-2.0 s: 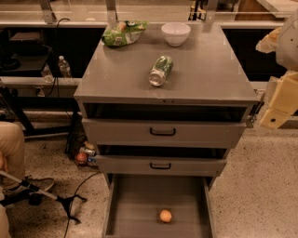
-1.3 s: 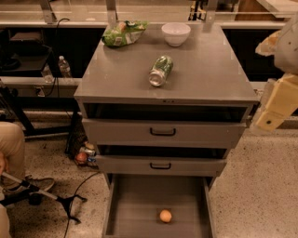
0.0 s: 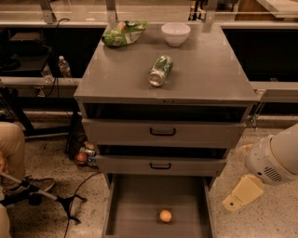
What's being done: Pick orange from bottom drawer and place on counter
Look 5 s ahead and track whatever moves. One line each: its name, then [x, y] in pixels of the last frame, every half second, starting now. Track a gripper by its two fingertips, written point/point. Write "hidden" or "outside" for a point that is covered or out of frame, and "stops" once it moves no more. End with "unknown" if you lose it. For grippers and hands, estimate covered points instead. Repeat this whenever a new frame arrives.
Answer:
robot gripper: [224, 206]/[240, 149] [219, 207]/[235, 151] [207, 207]/[223, 155] [198, 211]/[211, 160] [194, 214]/[203, 165] [193, 221]/[199, 173] [189, 220]/[196, 172] [183, 219]/[190, 174] [179, 218]/[187, 177] [176, 219]/[186, 180] [177, 221]/[187, 183]

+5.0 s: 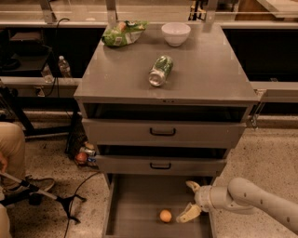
robot gripper: [177, 221]/[187, 183] [179, 224]/[189, 189] [179, 225]/[189, 191] [176, 227]/[185, 191] [172, 229]/[180, 192] [168, 231]/[175, 194] [165, 233]/[171, 196] [164, 234]/[170, 198] [162, 234]/[169, 199] [160, 228]/[164, 206] [160, 223]/[161, 211]

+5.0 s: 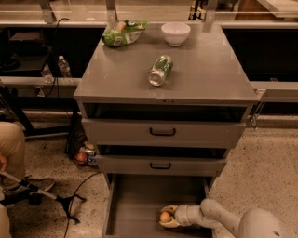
orange: [165, 217] [169, 214] [176, 210] [179, 210] [182, 209] [187, 208] [194, 204] [198, 201] [207, 193] [212, 189] [223, 182]
robot gripper: [160, 223]/[161, 211] [164, 219]/[165, 207] [170, 216]/[170, 204] [173, 216]/[173, 203] [177, 215]/[177, 202] [181, 214]/[181, 200] [188, 211]/[188, 196] [191, 207]/[192, 192] [201, 199]/[202, 185] [206, 194]/[207, 179] [216, 188]/[219, 172]

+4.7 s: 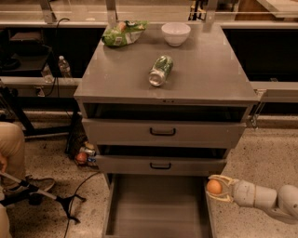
orange: [214, 187] [228, 179] [232, 176] [240, 167] [247, 158] [253, 149] [260, 144] [267, 139] [276, 129] [271, 117] [262, 106]
robot gripper: [207, 193]/[209, 178] [221, 185]/[224, 168] [225, 182]/[229, 165] [231, 172]/[236, 157] [237, 163]/[243, 148] [243, 153]/[249, 138] [249, 148]/[254, 133] [256, 143]/[261, 127] [264, 133]/[270, 116] [258, 122]/[263, 105] [249, 111]/[254, 94]

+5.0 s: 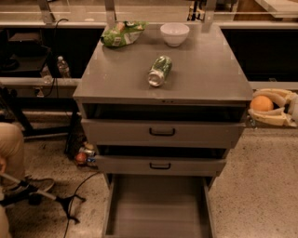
orange: [262, 106] [248, 88] [239, 77] [231, 68] [222, 66] [213, 67] [209, 69] [207, 70] [203, 70] stops
robot gripper: [249, 111]/[254, 94] [237, 94]/[240, 78] [227, 83]/[231, 67] [220, 74]/[224, 59] [211, 71]/[216, 57] [202, 70]/[208, 58] [198, 71]/[205, 60] [196, 73]/[203, 61] [195, 78]/[206, 60] [197, 83]/[216, 55] [210, 79]/[234, 49]

